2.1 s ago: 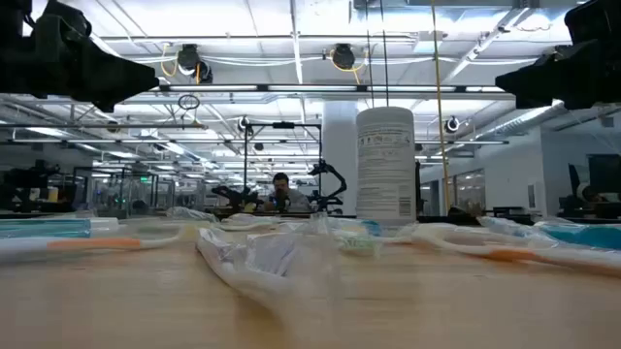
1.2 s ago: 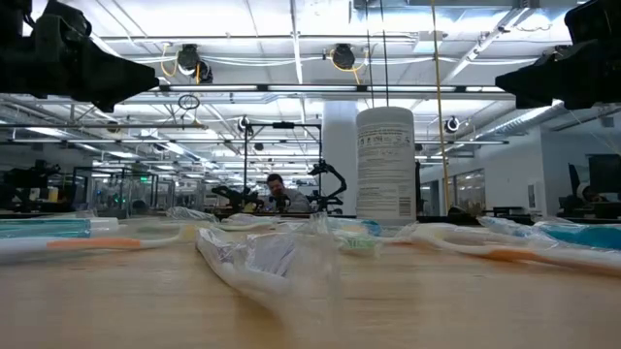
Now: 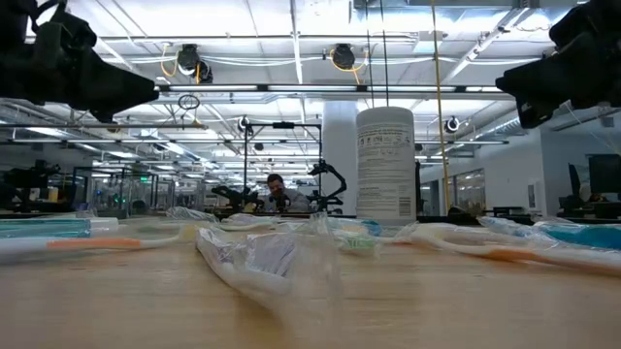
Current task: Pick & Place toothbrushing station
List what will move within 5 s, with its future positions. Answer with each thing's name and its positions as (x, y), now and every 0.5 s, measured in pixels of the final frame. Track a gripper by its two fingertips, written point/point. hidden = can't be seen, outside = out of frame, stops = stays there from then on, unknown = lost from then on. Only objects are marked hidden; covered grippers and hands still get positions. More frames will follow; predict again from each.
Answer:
wrapped green and white toothbrush: (34, 222) (34, 222) (34, 222) (34, 222) (33, 222) (29, 222) (26, 222) (24, 222) (24, 222) (21, 221) (70, 180)
robot's left gripper: (159, 95)/(155, 87) (151, 107)/(148, 99) (125, 168)/(130, 168) (89, 194)/(102, 192) (34, 227)/(49, 228) (22, 230)/(38, 229) (10, 231)/(17, 231) (22, 229)/(25, 230) (21, 229)/(28, 230) outside (27, 230)/(28, 230)

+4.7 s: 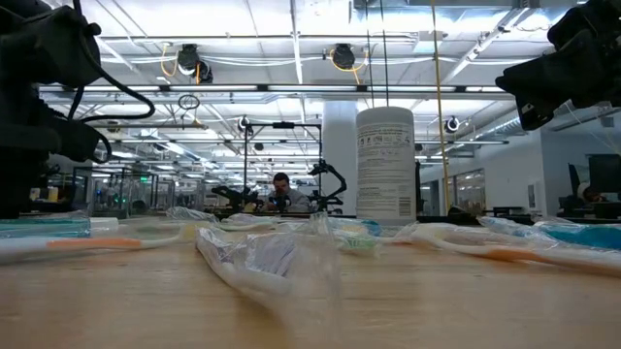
wrapped green and white toothbrush: (19, 221) (105, 153) (167, 97) (141, 103) (126, 157) (124, 181) stops
robot's left gripper: outside (108, 190)/(108, 190) (204, 71)/(204, 70) (151, 77)/(152, 77) (138, 132)/(139, 132) (147, 150)/(152, 151) (130, 154)/(147, 156) (132, 156)/(149, 157) (169, 147)/(179, 137) (167, 84)/(155, 52) (141, 156)/(126, 140)

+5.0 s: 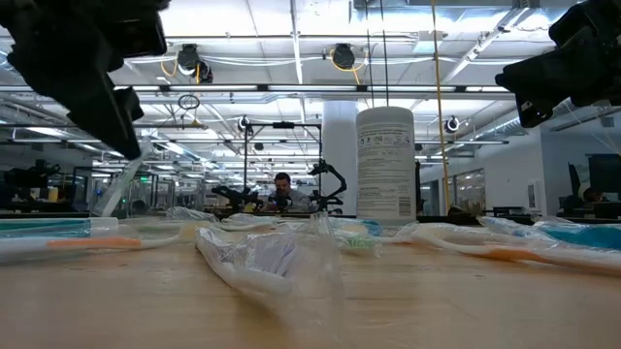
small blue mouthwash bottle: (52, 229) (52, 229) (50, 228) (89, 191) (150, 127) (166, 119) (153, 158) (144, 172) (144, 188) (145, 196) (145, 197)
robot's left gripper: (141, 156)/(126, 140) (115, 233)/(112, 235) (93, 236)/(86, 240) (132, 213)/(131, 213) (202, 102)/(207, 101) (180, 108)/(188, 109) (159, 143)/(168, 143) (147, 158)/(156, 159) (150, 163)/(162, 162) (148, 165)/(161, 164) (181, 136)/(191, 134)

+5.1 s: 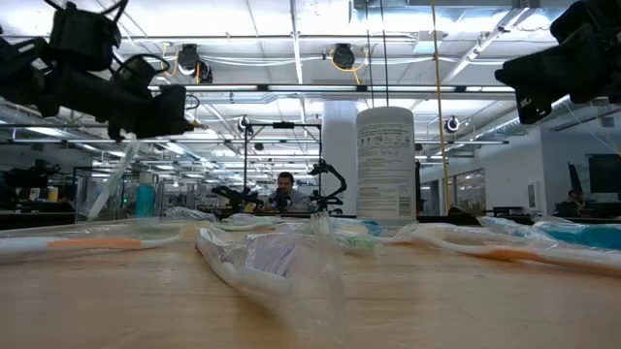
wrapped green and white toothbrush: (194, 226) (194, 226) (194, 226) (194, 226) (194, 226) (194, 226) (194, 226) (193, 226) (195, 214) (203, 146) (197, 117)
robot's left gripper: (186, 129)/(195, 126) (203, 125)/(207, 120) (197, 141)/(197, 135) (197, 141)/(198, 135) (198, 137)/(199, 130) (197, 148)/(196, 142) (231, 176)/(236, 177) (222, 227)/(227, 231) (227, 227)/(228, 227) (236, 126)/(237, 126) (216, 102)/(216, 102)
robot's right gripper: (505, 84)/(499, 90) (503, 21)/(497, 29) (485, 73)/(482, 79) (467, 70)/(465, 80) (383, 15)/(379, 29) (334, 109)/(337, 115) (335, 112)/(338, 119) stops

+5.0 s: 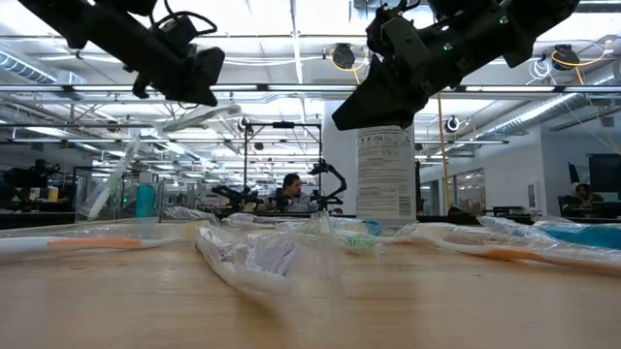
wrapped green and white toothbrush: (197, 117) (188, 124) (189, 156) (184, 168) (182, 175) (182, 176) (182, 180) (182, 184) (185, 186) stops
robot's left gripper: (216, 102)/(216, 102) (199, 112)/(200, 112) (202, 137)/(202, 137) (201, 154)/(201, 154) (200, 152)/(200, 152) (194, 154)/(194, 154) (195, 153)/(195, 153) (192, 154)/(193, 154) (188, 166)/(193, 170) (203, 154)/(217, 157) (229, 131)/(230, 118)

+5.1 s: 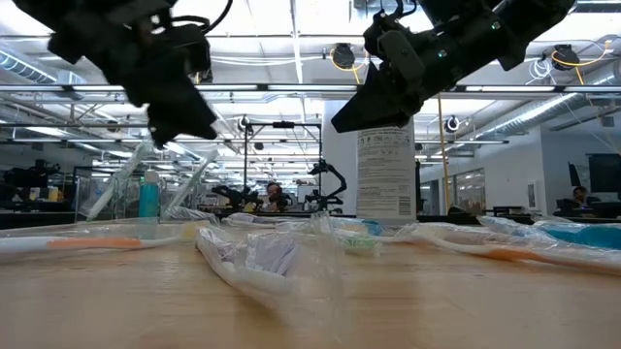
wrapped orange and white toothbrush: (87, 241) (87, 241) (93, 241) (113, 233) (130, 193) (160, 122) (124, 102) (103, 138) (111, 134) (115, 160) (116, 176)
robot's left gripper: (215, 135)/(213, 120) (170, 208)/(165, 202) (176, 250)/(175, 247) (168, 262)/(167, 262) (194, 165)/(194, 165) (186, 82)/(186, 82) (146, 70)/(146, 70) (118, 107)/(118, 107) (123, 100)/(123, 100) (132, 129)/(133, 129) (141, 142)/(142, 142)

